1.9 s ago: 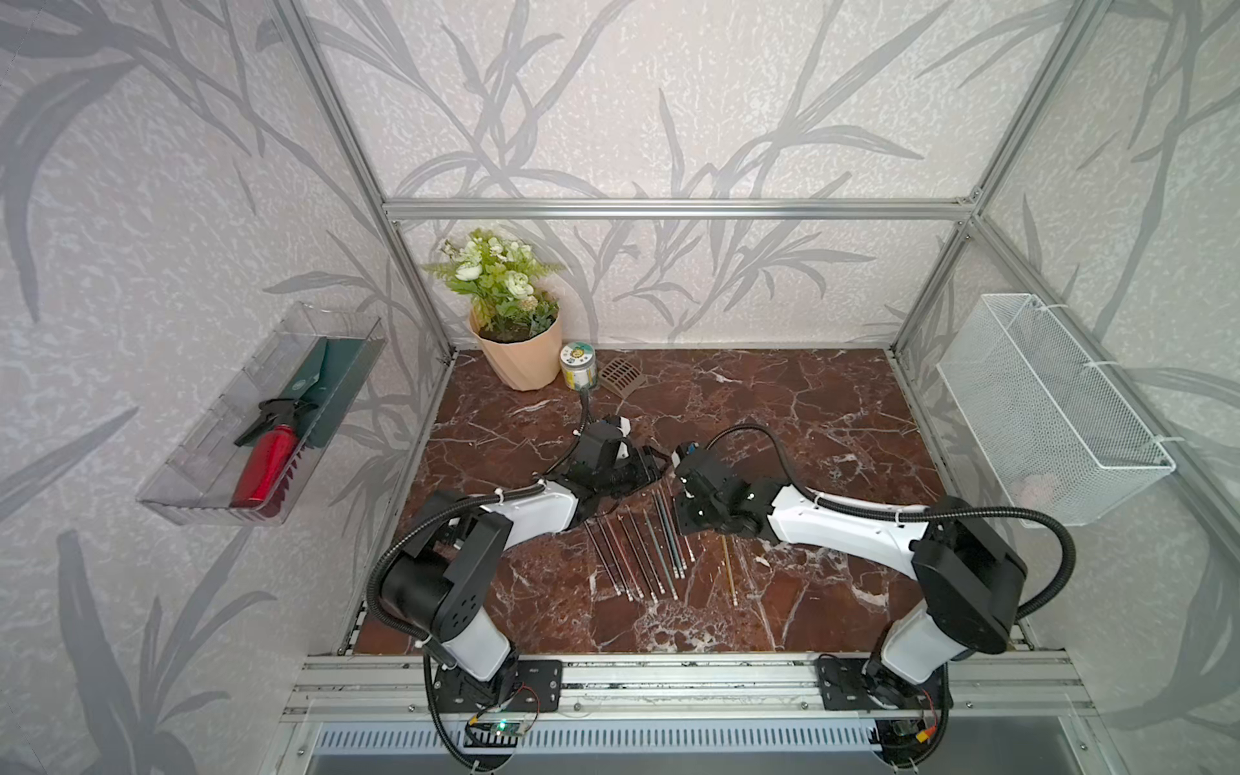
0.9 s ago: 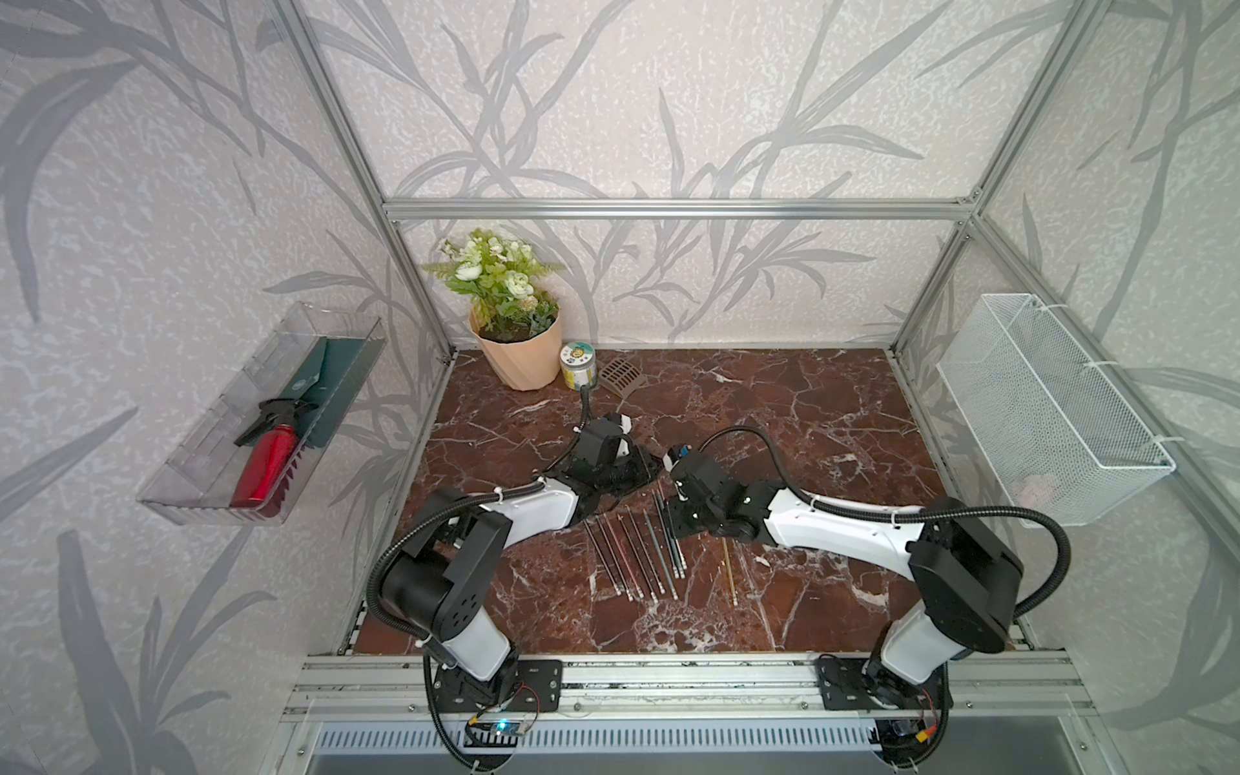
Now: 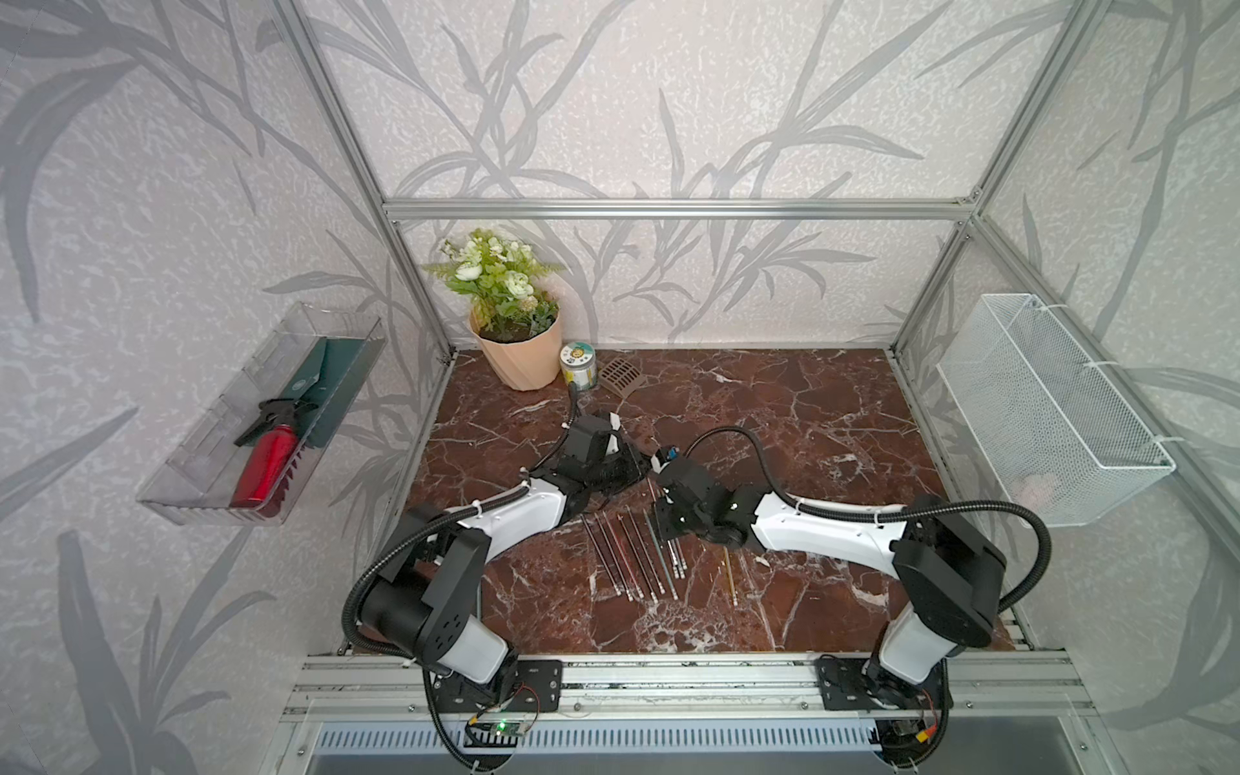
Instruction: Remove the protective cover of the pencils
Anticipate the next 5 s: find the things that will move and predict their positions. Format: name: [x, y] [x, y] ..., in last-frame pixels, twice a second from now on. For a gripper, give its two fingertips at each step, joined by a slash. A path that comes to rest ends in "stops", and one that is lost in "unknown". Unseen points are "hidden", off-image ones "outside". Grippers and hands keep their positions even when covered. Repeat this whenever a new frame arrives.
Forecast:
red pencil: [661, 519] [645, 527] [655, 541] [684, 532] stops
left gripper: [649, 461]/[647, 469] [626, 448]/[624, 455] [610, 440]/[608, 448] [612, 443]/[610, 450] [615, 445]/[613, 453] [627, 446]/[625, 454] [644, 447]/[642, 455] [656, 453]/[654, 460] [665, 462]/[662, 468] stops
right gripper: [661, 531]/[659, 521] [649, 541]/[647, 531] [657, 552]/[655, 542] [684, 541]/[683, 531] [694, 538]/[692, 529] [693, 537]/[692, 525] [692, 534]/[693, 520] [701, 536]/[704, 522] [717, 542]/[721, 529] [725, 548]/[729, 535] [727, 557]/[732, 547]

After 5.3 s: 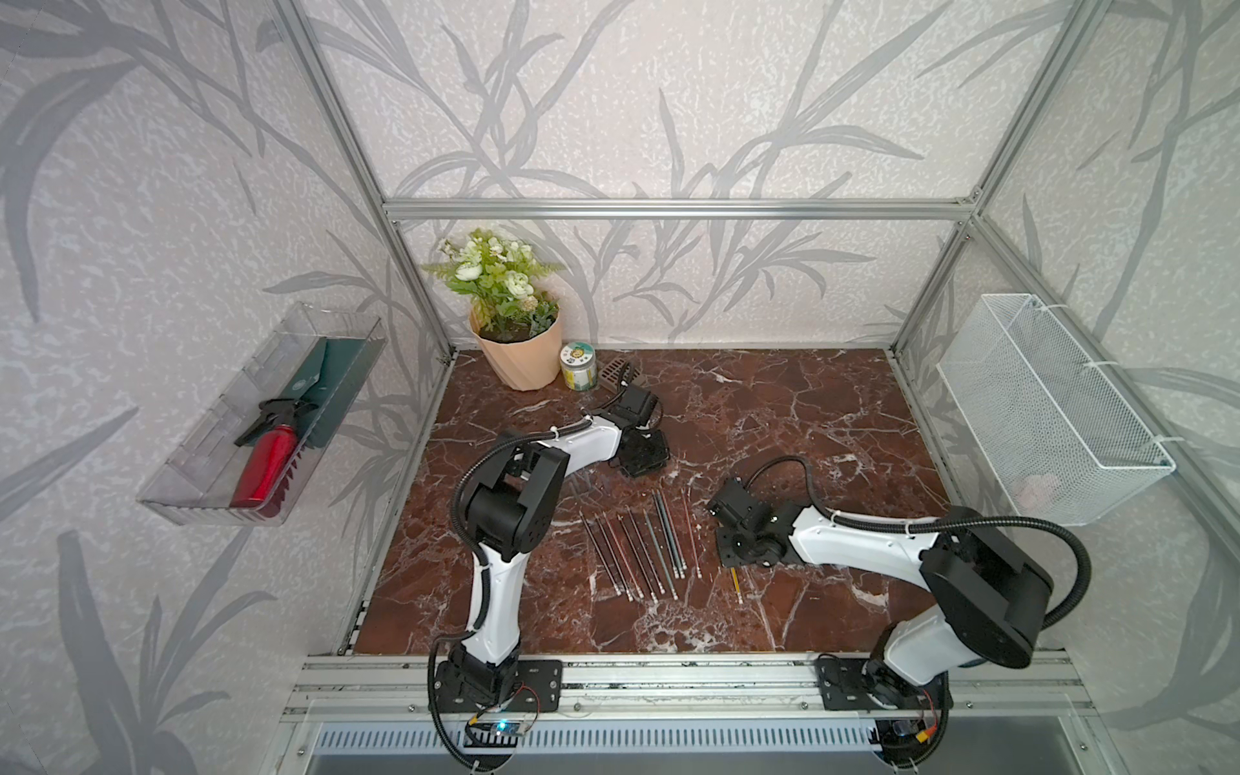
yellow pencil: [732, 558] [734, 556] [734, 551] [730, 537] [723, 519] [714, 517] [707, 519] [703, 517] stops
left gripper: [668, 459]/[659, 469] [667, 459]/[658, 469] [666, 456]/[658, 467] [672, 446]/[666, 463] [691, 441]/[683, 465] [705, 446]/[696, 470] [704, 453]/[696, 473] [701, 460]/[696, 473] [701, 461]/[697, 471] [700, 460]/[696, 470] [691, 459]/[687, 469]
right gripper: [727, 562]/[734, 556] [729, 558]/[736, 554] [730, 553]/[735, 548] [728, 541]/[730, 533] [725, 529]/[723, 519] [716, 525]/[714, 515] [709, 524]/[707, 515] [705, 523]/[703, 513] stops

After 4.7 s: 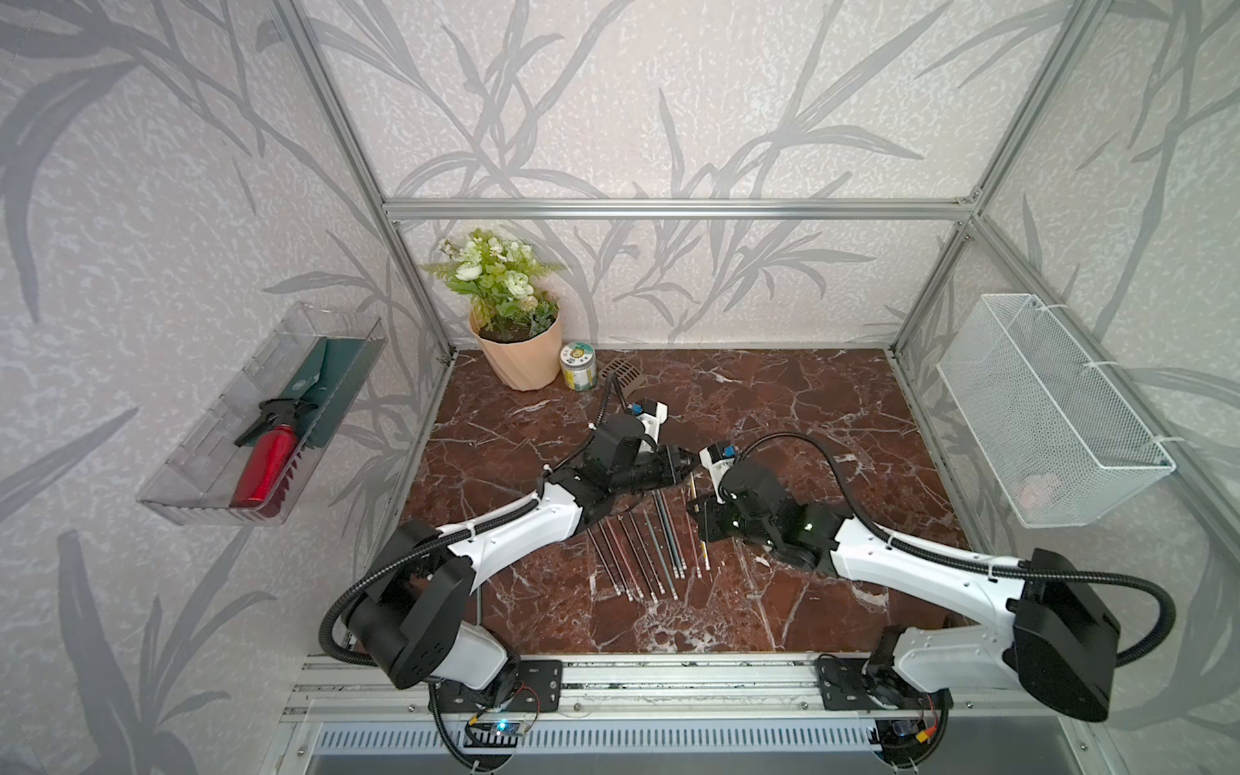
yellow pencil: [699, 517] [692, 519] [678, 550] [721, 541] [719, 550] [709, 544] stops
left gripper: [697, 459]/[694, 469] [686, 459]/[682, 469] [649, 438]/[647, 448] [653, 432]/[651, 442] [680, 461]/[676, 467] [676, 469]/[670, 475] [676, 469]/[669, 476] [676, 468]/[668, 477] [676, 466]/[666, 476] [675, 465]/[665, 474] [620, 473]/[634, 473]
right gripper: [701, 525]/[699, 515] [694, 527]/[692, 517] [680, 558]/[676, 548] [719, 544]/[717, 535] [715, 552]/[719, 544] [705, 548]/[711, 542] [700, 547]/[706, 541] [700, 546]/[706, 538] [703, 545]/[707, 532] [709, 539]/[707, 522] [737, 517]/[734, 495]

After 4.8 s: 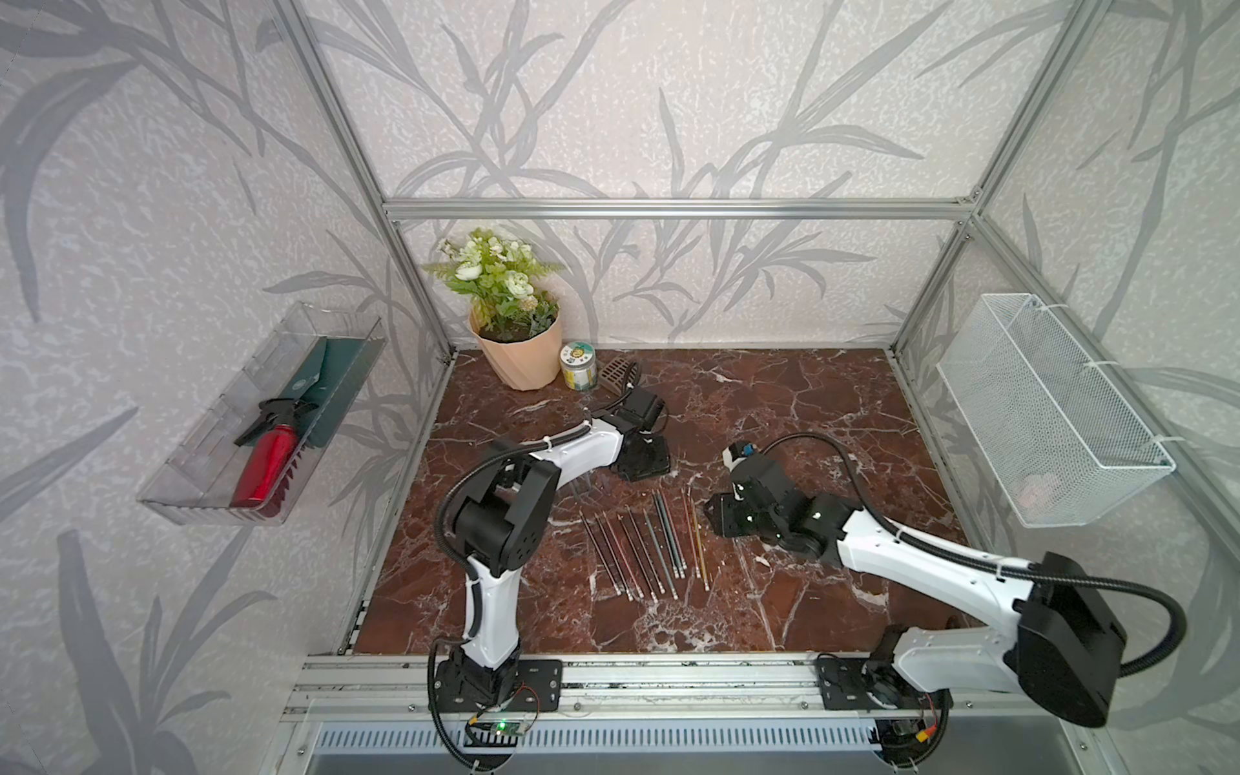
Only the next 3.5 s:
left gripper: [670, 465]/[661, 473] [546, 484]/[593, 474] [464, 497]/[535, 464] [463, 476]/[529, 450] stops
right gripper: [713, 529]/[707, 506] [774, 500]/[775, 479] [807, 486]/[811, 466] [797, 484]/[800, 462] stops

